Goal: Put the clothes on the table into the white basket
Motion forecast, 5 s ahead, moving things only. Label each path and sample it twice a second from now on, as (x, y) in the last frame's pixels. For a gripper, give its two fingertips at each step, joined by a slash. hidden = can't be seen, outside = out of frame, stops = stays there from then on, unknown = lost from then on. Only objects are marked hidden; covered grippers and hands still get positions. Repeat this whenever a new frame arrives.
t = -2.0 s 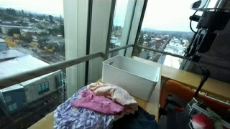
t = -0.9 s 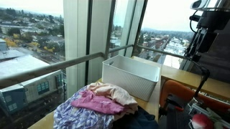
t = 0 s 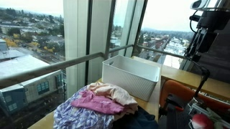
pink garment: (98, 102) (98, 102) (98, 102) (98, 102) (98, 102) (98, 102) (98, 102) (99, 100) (101, 97) (106, 76) (117, 41)
peach garment: (114, 95) (114, 95) (114, 95) (114, 95) (114, 95) (114, 95) (114, 95) (115, 94) (116, 93) (126, 70) (142, 35)
gripper: (192, 55)/(194, 61) (192, 55)/(194, 61) (192, 55)/(194, 61) (188, 55)/(191, 60) (152, 48)/(151, 53) (118, 67)/(114, 77) (106, 86)/(103, 99) (103, 97)/(102, 107) (104, 95)/(104, 96) (112, 65)/(112, 66) (127, 24)/(127, 24)

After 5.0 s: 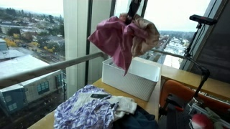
pink garment: (117, 41) (128, 29) (126, 55) (133, 67) hidden hidden hidden hidden hidden hidden hidden
peach garment: (142, 35) (149, 24) (143, 51) (147, 65) hidden hidden hidden hidden hidden hidden hidden
purple and white patterned garment: (84, 110) (84, 110) (84, 110) (84, 110) (84, 110) (84, 110) (84, 110) (84, 110) (84, 110) (86, 108) (91, 103)
gripper: (127, 24)/(127, 24) (138, 15)/(138, 16) (133, 43)/(133, 43) (136, 59)/(136, 59) (135, 48)/(134, 51) (123, 45)/(123, 52) (112, 79)/(114, 94) (110, 102)/(114, 121) (107, 106)/(111, 123) (109, 110)/(113, 125) (112, 105)/(113, 110)

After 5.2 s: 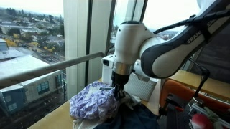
purple and white patterned garment: (93, 101) (106, 82) (110, 56) (114, 37) (120, 27) (125, 29) (129, 45) (131, 61) (130, 72) stops
cream knit garment: (110, 108) (119, 94) (127, 62) (134, 32) (141, 15) (143, 19) (143, 43) (144, 66) (143, 76) stops
gripper: (115, 98)/(115, 100) (123, 72)/(123, 73) (129, 31)/(129, 32) outside outside outside (142, 26)/(142, 27) (143, 43)/(143, 45) (143, 37)/(144, 43) (141, 67)/(148, 79) (141, 97)/(152, 118)

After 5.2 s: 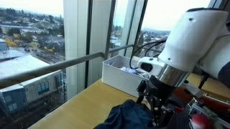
dark blue garment: (129, 118) (129, 118) (127, 119) (123, 112) (117, 90) (111, 68) (121, 58) (131, 49) (134, 63) (134, 68) (134, 67)
gripper: (138, 104)/(149, 125) (132, 111)/outside (126, 117)/outside (123, 117)/(125, 122) (117, 87)/(118, 89) (122, 41)/(123, 43) (132, 16)/(132, 17) (139, 34)/(139, 35) (138, 54)/(138, 55) (135, 58)/(134, 64) (136, 51)/(137, 60)

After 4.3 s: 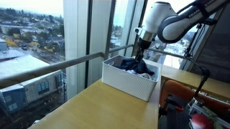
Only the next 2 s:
gripper: (136, 60)/(136, 64) (135, 51)/(135, 59) (140, 62)/(143, 73) stops

